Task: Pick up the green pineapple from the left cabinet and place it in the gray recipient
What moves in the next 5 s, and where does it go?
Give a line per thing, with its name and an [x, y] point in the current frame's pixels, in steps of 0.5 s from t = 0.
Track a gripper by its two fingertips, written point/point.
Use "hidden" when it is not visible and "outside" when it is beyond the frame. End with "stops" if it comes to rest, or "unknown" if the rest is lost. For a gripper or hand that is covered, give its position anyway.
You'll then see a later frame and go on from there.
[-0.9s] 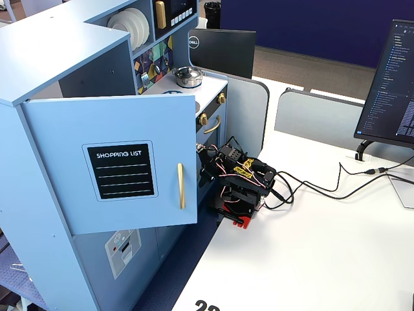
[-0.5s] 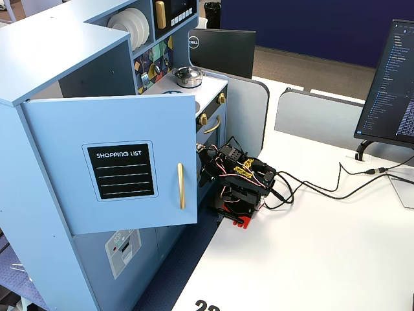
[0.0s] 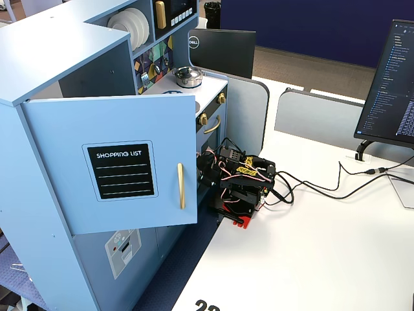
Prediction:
black robot gripper: [190, 192]/[188, 189] [177, 189]/[174, 181] [154, 181]/[150, 168] [139, 181]/[136, 167] [133, 180]/[131, 171] [146, 180]/[144, 172] [169, 134]/[169, 126] [149, 98]/[149, 91] [152, 103]/[151, 92] [154, 108]/[154, 93] [188, 166]/[186, 161]

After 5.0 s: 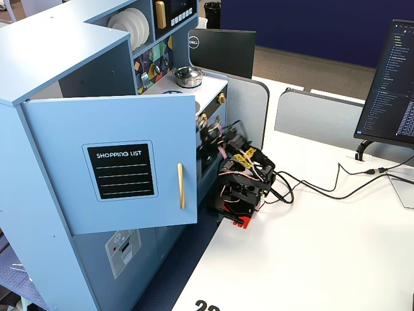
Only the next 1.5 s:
black robot gripper: [188, 166]/[186, 161] [183, 187]/[182, 183] [192, 187]/[190, 184] [199, 188]/[197, 185]

